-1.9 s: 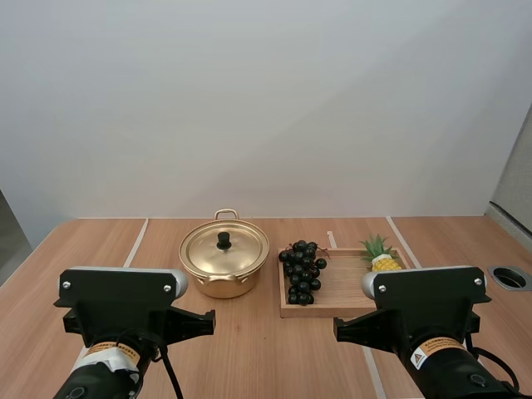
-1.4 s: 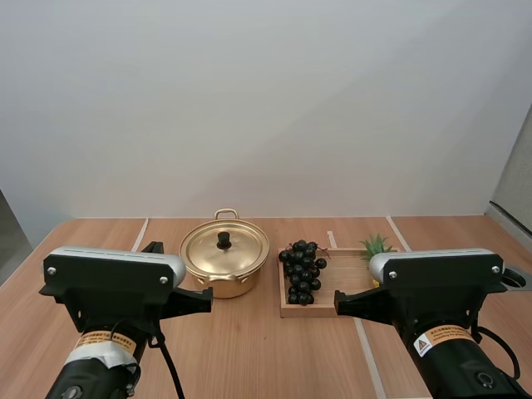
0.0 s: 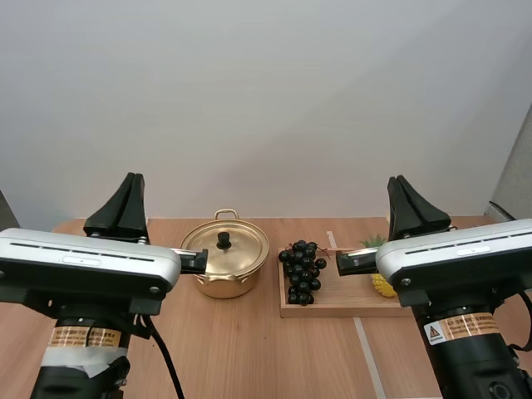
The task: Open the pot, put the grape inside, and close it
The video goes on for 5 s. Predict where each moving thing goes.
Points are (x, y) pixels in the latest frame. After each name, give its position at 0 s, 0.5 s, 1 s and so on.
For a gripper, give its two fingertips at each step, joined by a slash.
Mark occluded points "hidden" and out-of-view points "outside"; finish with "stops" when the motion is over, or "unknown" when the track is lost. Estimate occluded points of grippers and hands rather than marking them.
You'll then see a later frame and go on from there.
robot's left gripper: (138, 180)/(138, 180) (36, 52)/(36, 52) outside outside outside outside (155, 94)/(155, 94) (160, 128)/(160, 128) (137, 123)/(184, 133) (166, 159)/(208, 165) (180, 202)/(218, 210)
robot's right gripper: (397, 183)/(397, 183) (479, 49)/(479, 49) outside outside outside (367, 73)/(367, 73) (355, 141)/(355, 141) (341, 180)/(341, 180) (315, 178)/(357, 180) (311, 177)/(353, 180) (311, 177)/(352, 180)

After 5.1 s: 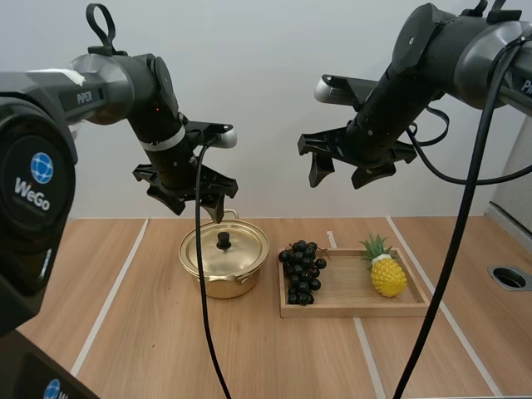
gold pot lid with black knob: (224, 248) (224, 248) (224, 248) (224, 247) (223, 246) (212, 197) (192, 116) (172, 34) hidden hidden hidden
robot's left gripper: (183, 209)/(220, 216) (197, 206)/(231, 215) (205, 218)/(237, 228) (206, 227)/(237, 236) (218, 235)/(229, 238) (216, 230)/(228, 233) (200, 171)/(213, 175) (174, 50)/(192, 55) outside outside outside
robot's right gripper: (311, 177)/(352, 180) (311, 177)/(352, 180) (311, 177)/(352, 180) (311, 177)/(352, 180) (311, 177)/(352, 180) (311, 177)/(352, 180) (311, 177)/(352, 180) (311, 177)/(352, 180) (308, 176)/(349, 179) (302, 186)/(342, 189) (300, 209)/(336, 211)

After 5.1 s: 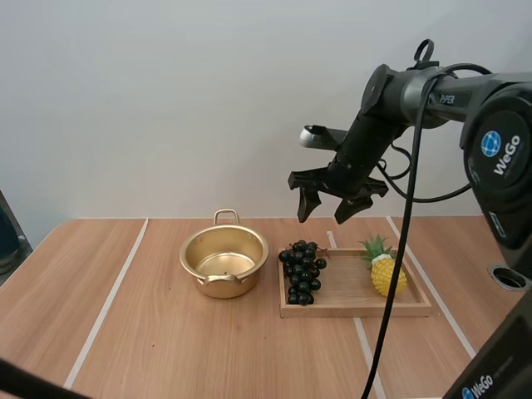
bunch of dark grapes: (303, 270) (303, 270) (303, 270) (306, 272) (314, 269) (314, 247) (314, 225) (297, 207) (270, 192) (247, 185) (236, 214)
robot's right gripper: (300, 212)/(336, 214) (287, 255)/(322, 248) (282, 266)/(316, 260) (283, 267)/(316, 260) (290, 263)/(321, 254) (297, 262)/(315, 257) (299, 217)/(316, 212) (302, 165)/(319, 161) (273, 139)/(287, 138) (240, 167)/(251, 164) (233, 197)/(242, 194)

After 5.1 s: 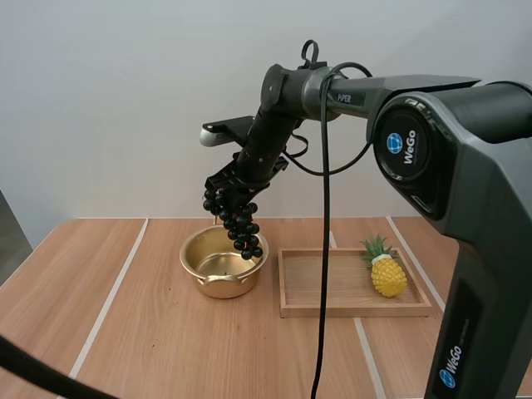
bunch of dark grapes: (234, 220) (233, 239) (230, 253) (226, 258) (224, 260) (222, 259) (219, 256) stops
robot's right gripper: (228, 204)/(237, 201) (221, 233)/(229, 229) (229, 250)/(237, 245) (230, 257)/(237, 252) (227, 262)/(234, 258) (220, 266)/(240, 255) (214, 254)/(242, 237) (216, 182)/(246, 163) (296, 79)/(337, 66) (372, 4)/(385, 2) outside

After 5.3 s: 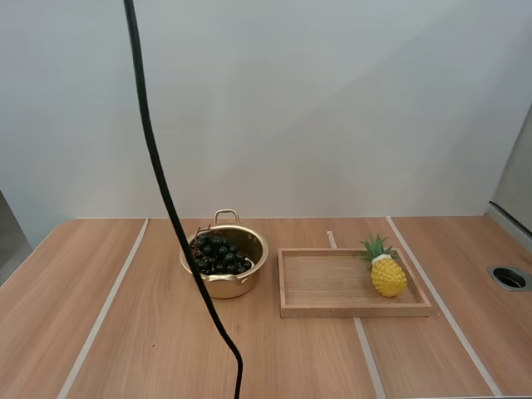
gold pot lid with black knob: hidden (182, 39) (200, 153) (208, 195) (217, 215) (221, 235) (220, 243) (223, 248) stops
robot's left gripper: outside (173, 19)/(192, 23) (193, 147)/(208, 151) (205, 179)/(219, 182) (216, 200)/(228, 203) (216, 226)/(228, 229) (216, 228)/(228, 231) (218, 235)/(230, 239) (215, 241)/(227, 245) (216, 241)/(227, 245) (202, 232)/(233, 244)

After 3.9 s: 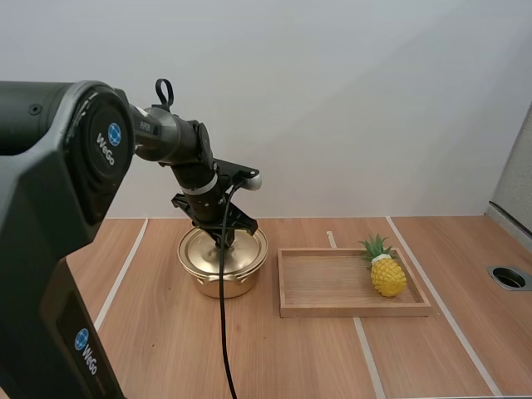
robot's left gripper: (215, 240)/(227, 244) (216, 241)/(227, 245) (204, 234)/(233, 245) (202, 196)/(234, 209) (198, 62)/(213, 66) outside outside outside outside (61, 22)/(61, 22) (92, 82)/(92, 82)
robot's right gripper: outside outside outside outside outside outside outside outside outside (446, 53)/(446, 53) (444, 136)/(444, 136)

